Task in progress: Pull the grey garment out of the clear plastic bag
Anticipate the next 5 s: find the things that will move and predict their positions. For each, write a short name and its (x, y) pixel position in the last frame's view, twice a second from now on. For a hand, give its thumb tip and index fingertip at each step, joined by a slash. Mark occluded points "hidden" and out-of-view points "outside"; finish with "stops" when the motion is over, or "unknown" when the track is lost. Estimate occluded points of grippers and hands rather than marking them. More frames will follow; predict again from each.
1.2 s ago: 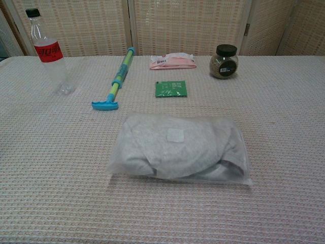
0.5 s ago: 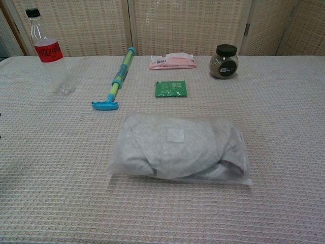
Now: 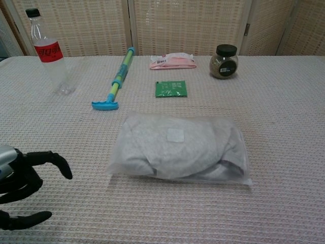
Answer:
left robot hand: (51, 214)/(71, 178) (98, 199)/(111, 167) (117, 186)/(127, 158) (119, 173)/(125, 157) (118, 166)/(120, 160) (118, 167)/(118, 164) (119, 169)/(119, 166) (118, 164)/(118, 161) (117, 159)/(117, 157) (115, 156)/(115, 154) (112, 154)/(113, 151)
right robot hand: outside outside outside outside outside outside (298, 159)/(288, 145) (256, 147)/(251, 136) (242, 143)/(238, 133) (236, 142)/(231, 133) (244, 141)/(241, 131)

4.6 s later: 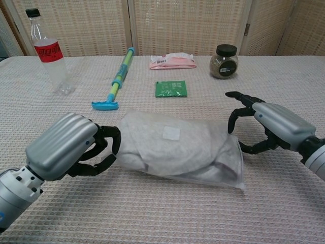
clear plastic bag: (179, 148) (177, 148) (177, 148) (176, 147) (175, 145) (174, 145) (168, 140) (129, 127) (85, 116) (90, 123) (93, 132)
grey garment: (179, 147) (177, 147) (177, 147) (177, 146) (176, 144) (176, 144) (182, 142) (202, 135) (231, 128) (238, 130) (239, 132)
blue and green water squirter: (118, 82) (118, 82) (118, 82) (118, 82) (118, 82) (118, 82) (118, 82) (112, 80) (99, 76) (96, 76) (96, 76)
left robot hand: (114, 156)/(115, 154) (112, 154)/(112, 151) (112, 154)/(112, 151) (111, 152)/(112, 149) (112, 152)/(112, 149) (110, 149)/(110, 146) (102, 139)/(102, 136) (71, 121)/(72, 118) (21, 106)/(22, 102) (28, 135)/(36, 89) (6, 153)/(29, 99)
right robot hand: (235, 142)/(230, 133) (246, 140)/(244, 131) (239, 144)/(238, 135) (232, 145)/(231, 136) (227, 146)/(225, 135) (228, 142)/(228, 133) (245, 136)/(245, 128) (278, 120)/(278, 113) outside outside outside

